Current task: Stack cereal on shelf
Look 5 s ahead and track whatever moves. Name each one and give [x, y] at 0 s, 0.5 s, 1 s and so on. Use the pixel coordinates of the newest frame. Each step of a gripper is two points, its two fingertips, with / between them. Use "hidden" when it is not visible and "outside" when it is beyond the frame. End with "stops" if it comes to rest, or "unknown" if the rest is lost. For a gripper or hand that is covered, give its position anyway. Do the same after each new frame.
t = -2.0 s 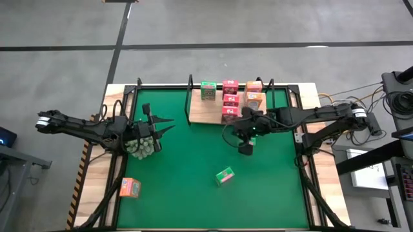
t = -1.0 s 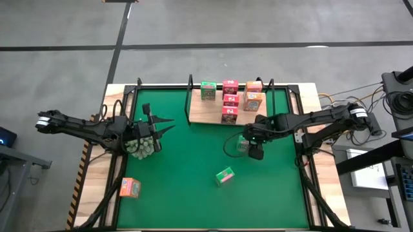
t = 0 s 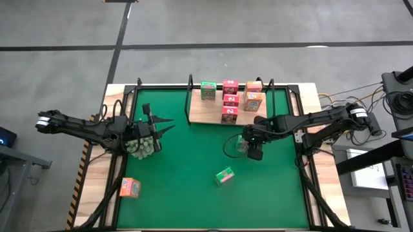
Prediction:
green cereal box: [244, 144] [235, 137] [210, 121] [207, 108] [206, 102] stops
robot's right gripper: [248, 145]/[249, 139] [240, 137]/[241, 131] [219, 122]/[219, 116] [210, 106]/[210, 100] [209, 101]/[210, 96] [210, 101]/[211, 96] [209, 101]/[210, 96] [208, 101]/[209, 96] [208, 103]/[210, 94] [208, 104]/[209, 96] [210, 138]/[208, 129]

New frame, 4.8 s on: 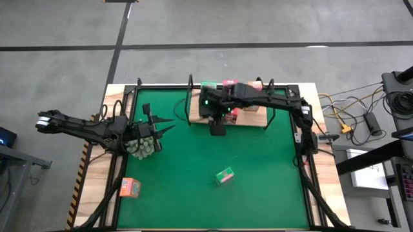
green cereal box: [225, 176] [225, 176] [225, 176] [225, 176] [225, 176] [225, 176] [225, 176] [225, 176] [224, 177] [219, 171] [208, 156]
robot's right gripper: [208, 122]/[208, 114] [217, 159]/[214, 150] [229, 171]/[226, 162] [230, 171]/[228, 162] [228, 180]/[225, 171] [226, 177]/[223, 167] [227, 179]/[223, 166] [227, 180]/[222, 168] [226, 179]/[223, 170] [225, 178]/[223, 170] [211, 160]/[210, 152]

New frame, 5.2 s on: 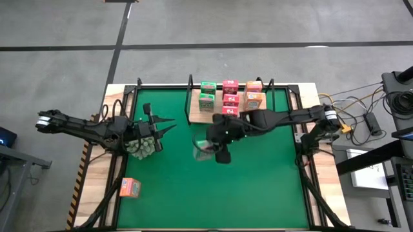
green cereal box: [204, 150] [204, 135] [204, 121] [204, 115] stops
robot's right gripper: [207, 149]/[206, 141] [203, 130]/[204, 122] [203, 116]/[205, 109] [203, 111]/[205, 104] [204, 110]/[207, 103] [205, 110]/[207, 103] [205, 111]/[207, 104] [205, 111]/[206, 105] [205, 111]/[208, 104] [204, 110]/[207, 102] [201, 111]/[203, 102]

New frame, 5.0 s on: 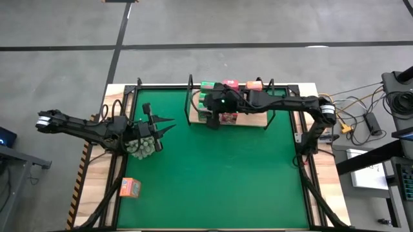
robot's left gripper: [175, 120]/[176, 124] [175, 120]/[176, 124] [176, 121]/[177, 124] [182, 125]/[182, 128] [192, 136]/[193, 139] [187, 149]/[188, 152] [156, 180]/[159, 182] [122, 190]/[133, 192] [120, 185]/[133, 188] [123, 186]/[131, 188] [125, 189]/[132, 191]
robot's right gripper: [201, 111]/[203, 102] [202, 122]/[204, 112] [213, 124]/[215, 114] [228, 122]/[230, 111] [233, 122]/[235, 112] [240, 122]/[242, 111] [239, 122]/[240, 112] [238, 123]/[240, 113] [238, 127]/[239, 116] stops

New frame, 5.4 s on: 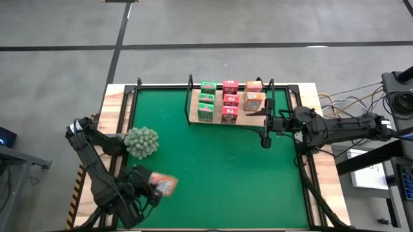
orange cereal box: [163, 184] [185, 167] [208, 150] [226, 134] [235, 121] [241, 117] [247, 115] [254, 112] [257, 112] [255, 113] [254, 114]
robot's left gripper: [150, 182]/[156, 186] [187, 157]/[191, 164] [204, 141]/[207, 149] [212, 130]/[215, 138] [222, 115]/[225, 123] [231, 111]/[233, 119] [235, 108]/[237, 117] [244, 104]/[246, 111] [252, 108]/[254, 115] [250, 107]/[252, 114] [249, 109]/[251, 116]
robot's right gripper: [244, 127]/[245, 116] [257, 131]/[257, 120] [258, 132]/[258, 120] [267, 132]/[267, 120] [275, 137]/[273, 125] [284, 136]/[282, 125] [286, 136]/[284, 125] stops

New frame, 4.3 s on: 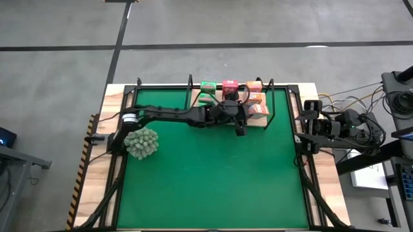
green cereal box: [206, 102] [206, 102] [206, 102] [206, 102] [206, 102] [206, 102] [206, 102] [206, 102] [206, 102] [203, 101] [196, 100]
green cereal box: [205, 113] [205, 113] [205, 113] [205, 113] [205, 113] [205, 113] [205, 113] [205, 113] [205, 113] [202, 111] [194, 109]
orange cereal box: [256, 112] [254, 113] [252, 115] [249, 128] [249, 146] [249, 146] [249, 146] [249, 146] [249, 146] [248, 146] [240, 148]
wooden shelf with black frame: [228, 106] [228, 106] [228, 106] [228, 106] [228, 106] [228, 106] [228, 106] [228, 106] [228, 106] [225, 106] [219, 105]
green cereal box: [208, 91] [208, 91] [208, 91] [208, 91] [208, 91] [208, 91] [208, 91] [208, 91] [208, 91] [205, 90] [199, 89]
red cereal box: [230, 90] [230, 90] [230, 90] [230, 90] [230, 90] [230, 90] [230, 90] [230, 90] [230, 90] [227, 89] [221, 88]
red cereal box: [231, 103] [231, 103] [231, 103] [231, 103] [231, 103] [231, 103] [231, 103] [231, 103] [231, 103] [227, 102] [220, 102]
red cereal box: hidden hidden hidden hidden hidden [226, 115] [226, 115] [226, 115] [226, 115] [223, 114] [215, 114]
orange cereal box: [253, 91] [253, 91] [253, 91] [253, 91] [253, 91] [253, 91] [253, 91] [253, 91] [253, 91] [250, 90] [244, 91]
orange cereal box: [254, 102] [254, 102] [254, 102] [254, 102] [254, 102] [254, 102] [254, 102] [254, 102] [254, 102] [250, 101] [243, 102]
robot's left gripper: [251, 107]/[253, 114] [250, 108]/[252, 114] [249, 109]/[251, 117] [251, 109]/[253, 117] [255, 107]/[257, 115] [247, 123]/[247, 133] [220, 141]/[220, 150] [210, 144]/[210, 152] stops
robot's right gripper: [284, 134]/[284, 122] [284, 133]/[284, 122] [284, 133]/[284, 122] [284, 132]/[284, 120] [283, 132]/[283, 121] [273, 127]/[273, 115] [256, 129]/[255, 124] [251, 140]/[251, 140] [261, 143]/[261, 143] [254, 142]/[254, 142] [245, 146]/[245, 146]

